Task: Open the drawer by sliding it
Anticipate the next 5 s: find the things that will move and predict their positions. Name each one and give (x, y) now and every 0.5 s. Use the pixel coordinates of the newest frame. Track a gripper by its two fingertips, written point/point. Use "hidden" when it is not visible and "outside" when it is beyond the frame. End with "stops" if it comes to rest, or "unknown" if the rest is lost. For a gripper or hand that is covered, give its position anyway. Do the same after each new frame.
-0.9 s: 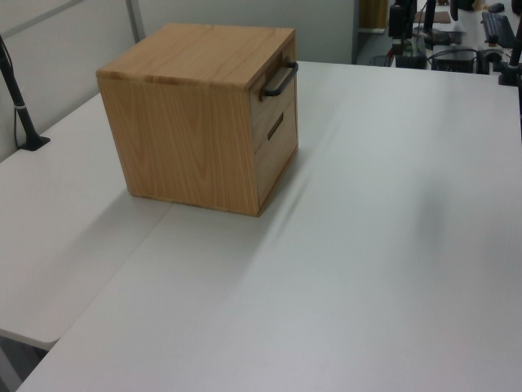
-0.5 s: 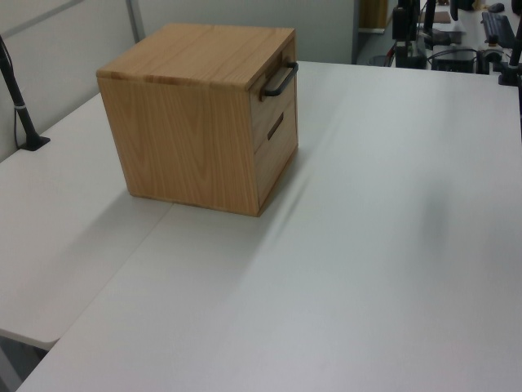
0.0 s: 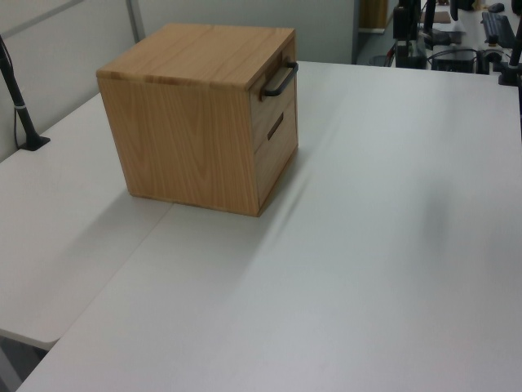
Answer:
gripper: (412, 41)/(403, 57) (412, 41)/(403, 57) (412, 42)/(401, 58) (411, 45)/(400, 61) (405, 46)/(394, 61) (389, 55)/(375, 67) (364, 60)/(329, 56) (321, 72)/(289, 55) (295, 82)/(273, 67) (294, 84)/(276, 72) (290, 91)/(283, 86)

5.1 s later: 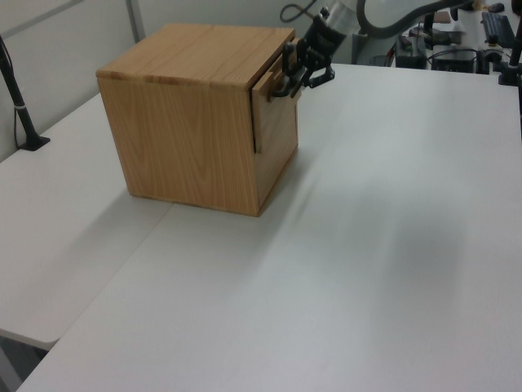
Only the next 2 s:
wooden drawer with black handle: (234, 93) (251, 95) (282, 97) (312, 100) (324, 102)
gripper: (291, 95)/(284, 91) (306, 97)/(301, 94) (338, 99)/(333, 96) (378, 100)/(372, 97) (398, 89)/(379, 84)

